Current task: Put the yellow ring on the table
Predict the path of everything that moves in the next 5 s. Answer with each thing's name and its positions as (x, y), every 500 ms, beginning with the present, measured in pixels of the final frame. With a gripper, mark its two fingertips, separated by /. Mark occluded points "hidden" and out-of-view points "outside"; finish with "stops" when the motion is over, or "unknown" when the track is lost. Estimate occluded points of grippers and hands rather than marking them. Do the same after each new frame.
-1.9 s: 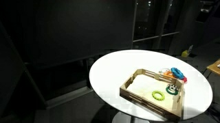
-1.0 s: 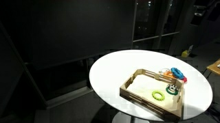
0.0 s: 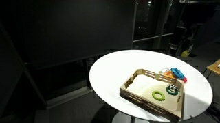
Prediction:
gripper: (184, 50)/(173, 55) (181, 60)/(171, 67) (181, 61)/(172, 68) (177, 69)/(167, 75) (169, 78)/(160, 84) (165, 82)/(156, 89) (166, 87)/(156, 93) (166, 90)/(157, 97) (165, 91)/(156, 98) stops

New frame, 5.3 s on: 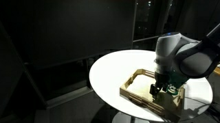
yellow ring: (158, 96) (158, 95) (157, 92) (158, 83) (163, 76) (169, 71) (171, 70) (169, 71) (167, 72) stops
gripper: (164, 91)/(155, 98) (163, 93)/(156, 99) (161, 90)/(154, 95) (163, 81)/(155, 85) (167, 74)/(158, 77) (174, 70)/(164, 73) (178, 69)/(168, 71) (181, 68)/(167, 71) (179, 68)/(166, 71) (180, 65)/(167, 69) (184, 59)/(172, 63)

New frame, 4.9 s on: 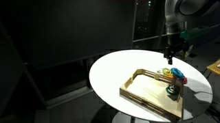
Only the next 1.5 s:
gripper: (183, 60)/(171, 64) (191, 52)/(181, 56) (200, 42)/(190, 45) (207, 35)/(196, 38)

